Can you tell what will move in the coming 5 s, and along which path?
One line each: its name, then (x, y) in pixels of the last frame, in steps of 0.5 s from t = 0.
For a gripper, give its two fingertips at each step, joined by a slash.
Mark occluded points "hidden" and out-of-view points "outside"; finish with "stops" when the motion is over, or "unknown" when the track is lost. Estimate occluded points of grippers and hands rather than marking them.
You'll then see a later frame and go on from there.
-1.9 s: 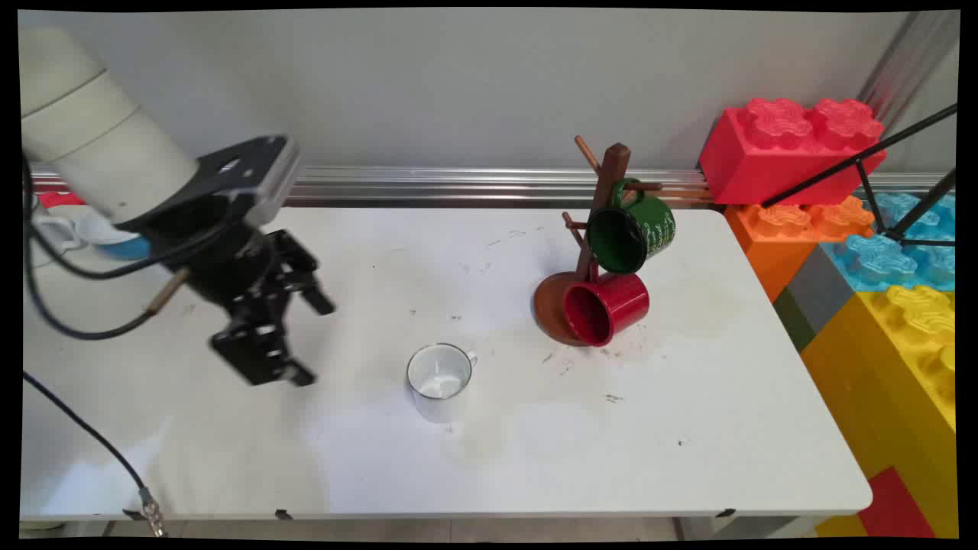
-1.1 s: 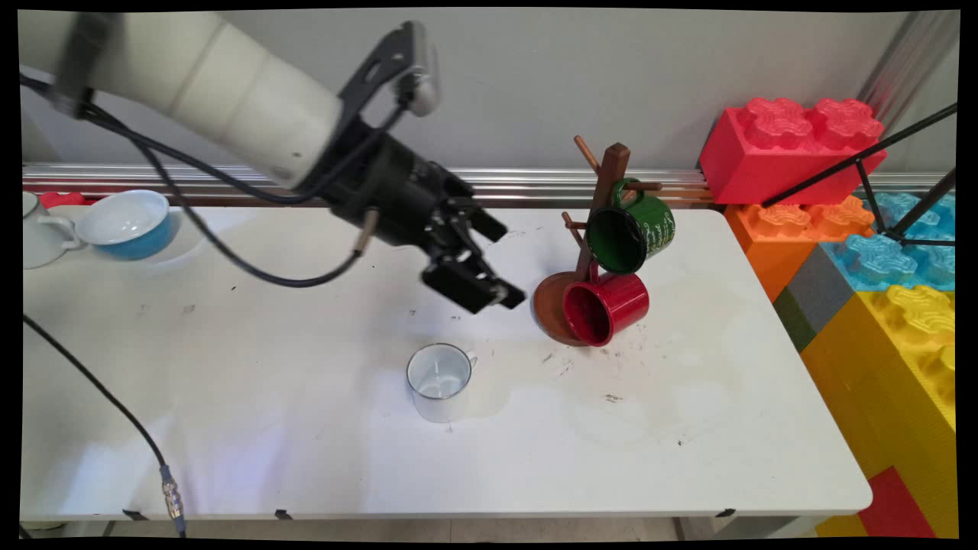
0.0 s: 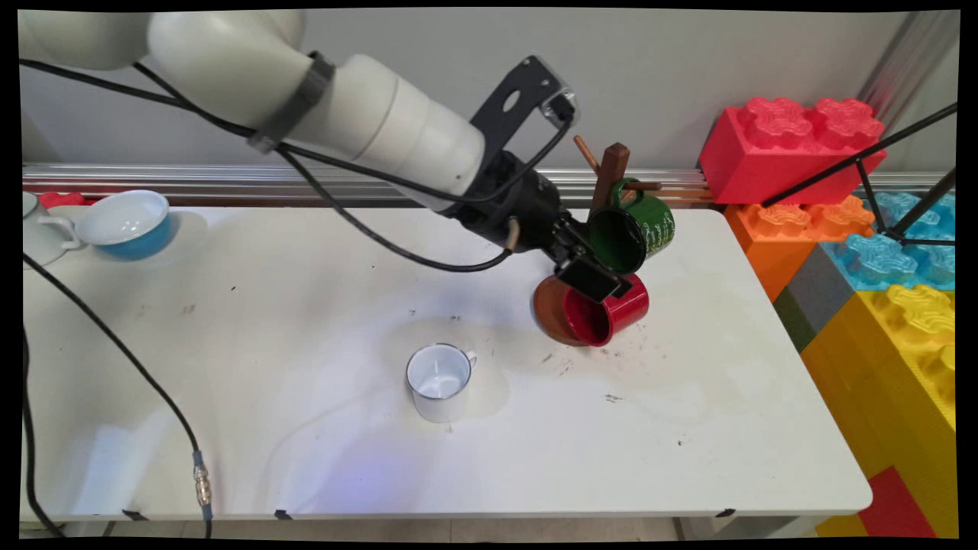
robot gripper: (628, 287)/(605, 234) (651, 279)/(624, 229) (663, 273)/(633, 225) (671, 267)/(641, 220) (677, 260)/(646, 214) (683, 251)/(651, 209) (688, 242)/(655, 205) (683, 239)/(654, 210) (671, 241)/(650, 221) (658, 243)/(646, 232) (661, 244)/(651, 235)

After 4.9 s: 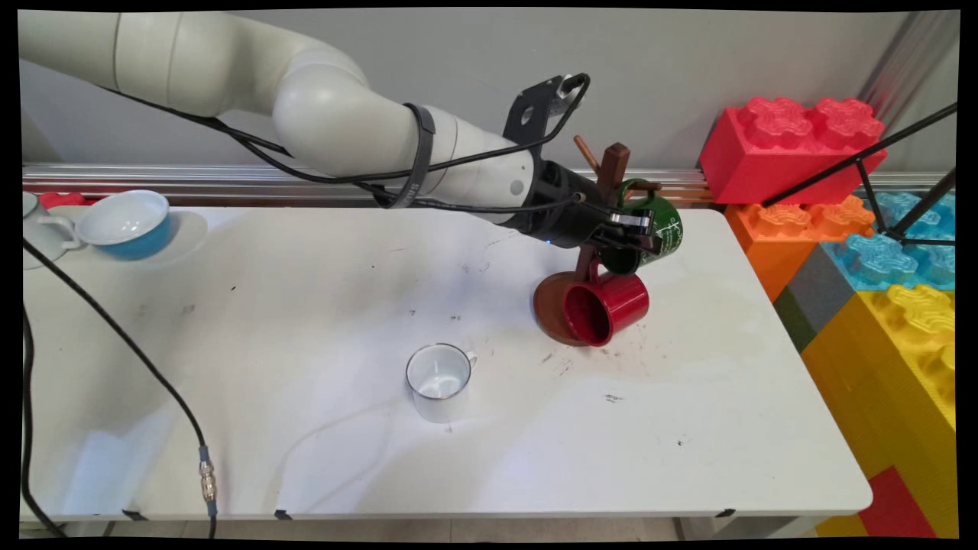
green mug with white lettering: (640, 231) (649, 228) (660, 231) (669, 236) (655, 240) (607, 241) (553, 239) (493, 235) (433, 230) (418, 239) (419, 252)
robot gripper: (660, 244)/(649, 235) (670, 240)/(659, 231) (682, 241)/(671, 232) (689, 248)/(678, 238) (673, 255)/(663, 244) (620, 262)/(613, 249) (559, 263)/(555, 250) (490, 259)/(489, 245) (422, 255)/(424, 241) (404, 262)/(407, 249) (405, 273)/(408, 261)

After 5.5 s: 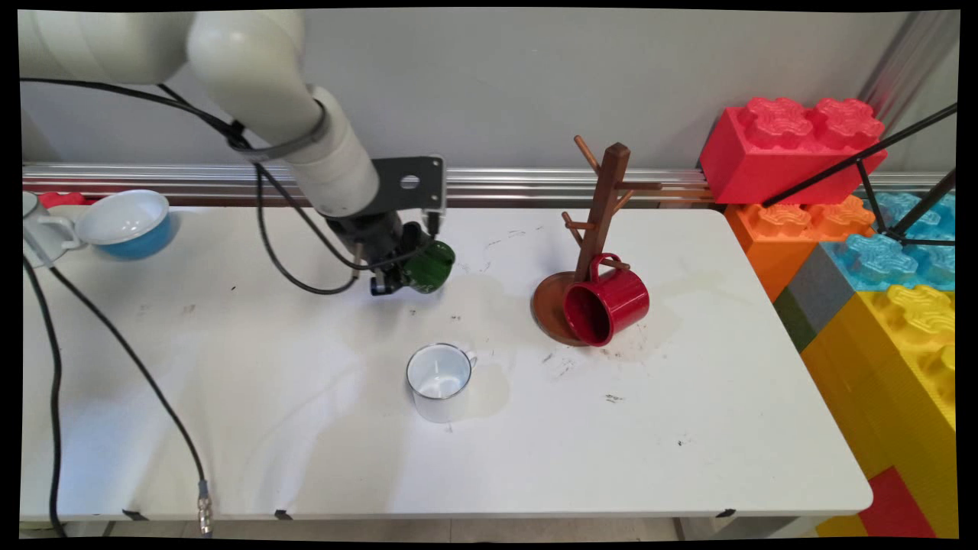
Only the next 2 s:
green mug with white lettering: (420, 264) (424, 271) (429, 277) (432, 283) (432, 293)
robot gripper: (406, 284)/(410, 272) (414, 290)/(416, 278) (422, 296)/(423, 283) (430, 302)/(430, 289) (432, 312)/(432, 299)

